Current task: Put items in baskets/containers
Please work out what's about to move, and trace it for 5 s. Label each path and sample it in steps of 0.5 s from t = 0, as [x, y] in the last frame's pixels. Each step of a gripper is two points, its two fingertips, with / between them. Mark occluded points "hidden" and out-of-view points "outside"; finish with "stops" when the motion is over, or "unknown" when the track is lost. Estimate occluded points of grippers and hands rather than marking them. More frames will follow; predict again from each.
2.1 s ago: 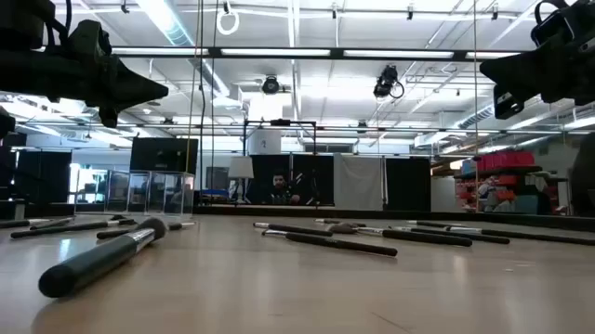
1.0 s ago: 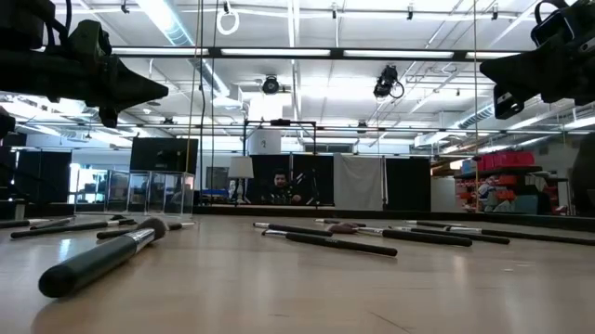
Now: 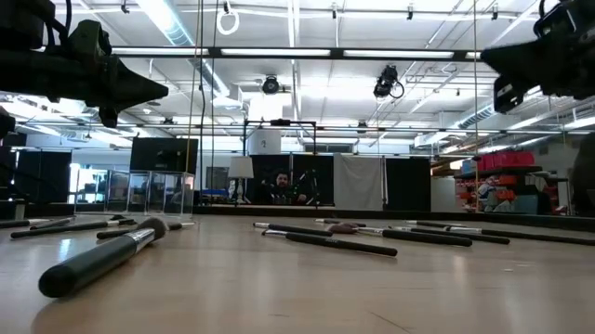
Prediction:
slim black makeup brush: [340, 223] [340, 223] [340, 223] [340, 223] [340, 223] [336, 206] [330, 185] [324, 164] [316, 118] [311, 72] [313, 53]
robot's left gripper: [167, 93]/[167, 93] [167, 94]/[167, 93] [167, 94]/[167, 93] [167, 94]/[167, 93] [167, 93]/[167, 93] [167, 94]/[167, 93] [167, 93]/[167, 93] [167, 92]/[167, 91] [182, 65]/[182, 65] [254, 65]/[249, 56] [286, 24]/[276, 7]
robot's right gripper: [484, 53]/[483, 54] [460, 40]/[459, 41] [400, 100]/[400, 101] [339, 165]/[350, 168] [329, 214]/[343, 212] [344, 234]/[346, 233] [339, 219]/[339, 219] [308, 162]/[308, 162] [306, 93]/[306, 93] [305, 59]/[305, 59] [308, 45]/[308, 45]

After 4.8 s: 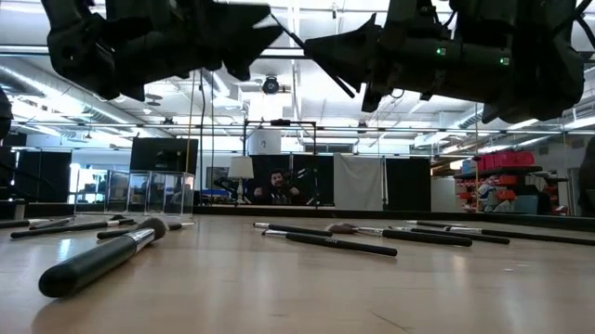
slim black makeup brush: [313, 56] [312, 48] [313, 47] [238, 80] [195, 113] [173, 144] [166, 176] [158, 186] stops
clear acrylic organizer: [135, 193] [135, 193] [135, 193] [135, 193] [135, 193] [135, 193] [132, 193] [120, 192] stops
robot's left gripper: [283, 26]/[270, 9] [302, 25]/[295, 10] [299, 16]/[298, 14] [267, 75]/[267, 74] [182, 100]/[183, 100] [178, 133]/[180, 132] [179, 164]/[180, 164] [180, 170]/[185, 170] [202, 125]/[208, 123] [234, 100]/[232, 91] [235, 108]/[232, 99]
robot's right gripper: [308, 46]/[308, 46] [304, 33]/[304, 33] [303, 32]/[303, 32] [324, 72]/[329, 82] [325, 85]/[330, 97] [325, 86]/[330, 97] [325, 86]/[330, 97] [325, 87]/[330, 98] [351, 98]/[355, 106] [457, 178]/[464, 180] [498, 234]/[504, 231]

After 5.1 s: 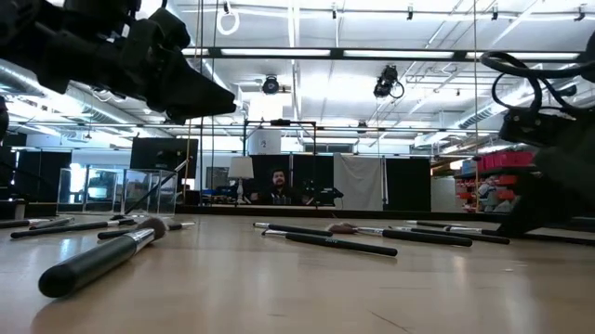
long black makeup brush with silver ferrule: [523, 236] [510, 226] [454, 163] [373, 29] [345, 24] [346, 21] [311, 35] [215, 76] [148, 125] [133, 151] [130, 168]
robot's left gripper: [236, 108]/[234, 100] [240, 117]/[238, 110] [248, 89]/[240, 83] [302, 48]/[295, 39] outside outside [319, 7]/[319, 5] [210, 85]/[211, 85] [149, 119]/[150, 120] [146, 136]/[148, 137] [141, 159]/[143, 160]
robot's right gripper: [499, 241]/[504, 237] [499, 242]/[500, 242] [416, 137]/[416, 137] [358, 13]/[358, 13] [330, 5]/[330, 6] [331, 2]/[331, 2] [333, 38]/[335, 43] [338, 69]/[343, 76] [336, 72]/[342, 79] stops

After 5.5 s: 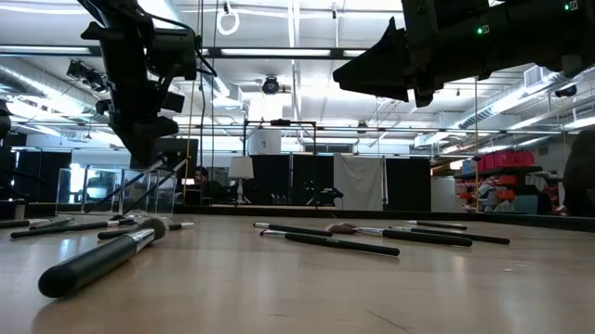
black eyeshadow brush: [145, 230] [145, 230] [145, 230] [145, 230] [145, 230] [144, 228] [141, 225] [139, 222] [221, 152] [331, 56] [332, 44]
robot's left gripper: [140, 160]/[146, 164] [169, 115]/[177, 117] [219, 107]/[220, 101] [187, 171]/[191, 170] [153, 191]/[165, 188] [158, 215]/[169, 217] [149, 244]/[155, 247] [153, 240]/[154, 240] [253, 160]/[254, 159] [349, 37]/[350, 35] [350, 35]/[351, 33]
robot's right gripper: [336, 76]/[342, 82] [338, 88]/[343, 93] [342, 106]/[348, 111] [345, 120]/[347, 125] [355, 140]/[354, 143] [356, 139]/[354, 143] [355, 139]/[354, 143] [360, 151]/[359, 153] [377, 161]/[375, 162] [400, 64]/[387, 80] [374, 2]/[365, 22]

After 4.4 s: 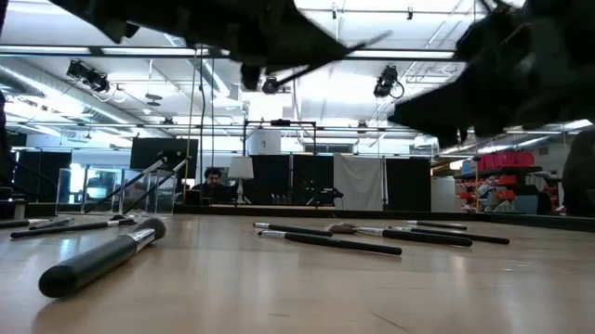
black eyeshadow brush: [331, 59] [333, 43] [331, 49] [343, 102] [342, 106] [342, 108] [244, 116] [145, 125] [110, 142] [119, 143] [120, 133]
robot's left gripper: [344, 49]/[345, 48] [350, 35]/[351, 33] [348, 43]/[350, 38] [338, 95]/[348, 87] [364, 99]/[371, 97] [358, 110]/[360, 109] [239, 110]/[241, 109] [157, 122]/[159, 123] [121, 141]/[123, 142] [122, 154]/[124, 155] [132, 131]/[134, 132]
robot's right gripper: [395, 105]/[388, 116] [377, 4]/[367, 26] [366, 24]/[366, 26] [354, 67]/[354, 68] [352, 70]/[352, 71] [360, 65]/[360, 69] [418, 72]/[414, 79] [423, 75]/[419, 83] stops

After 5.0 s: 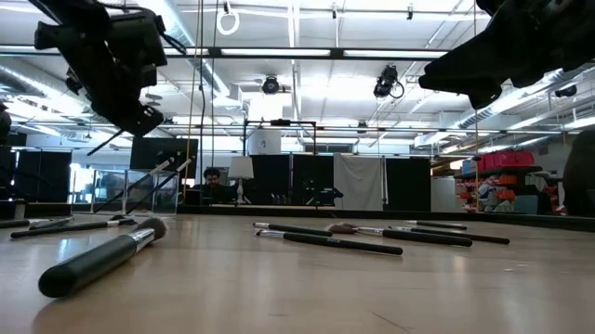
black eyeshadow brush: [120, 133] [116, 156] [113, 173] [110, 178] [106, 183] stops
thin black makeup brush with pale tip: [434, 225] [434, 225] [434, 225] [434, 225] [434, 225] [435, 225] [437, 225] [438, 225] [437, 225] [427, 138] [438, 44]
robot's left gripper: [132, 131]/[134, 132] [130, 160]/[132, 162] [128, 165]/[131, 166] [115, 168]/[122, 171] [148, 138]/[159, 140] [206, 106]/[210, 104] [258, 96]/[260, 94] [267, 118]/[270, 115] [275, 117]/[277, 115] [302, 125]/[306, 117] [391, 42]/[411, 20]
robot's right gripper: [425, 73]/[420, 82] [426, 73]/[420, 82] [426, 73]/[420, 82] [426, 73]/[420, 82] [426, 74]/[420, 83] [428, 129]/[427, 130] [423, 192]/[433, 188] [451, 230]/[458, 229] [459, 231]/[459, 231] [418, 146]/[418, 146] [448, 43]/[448, 43]

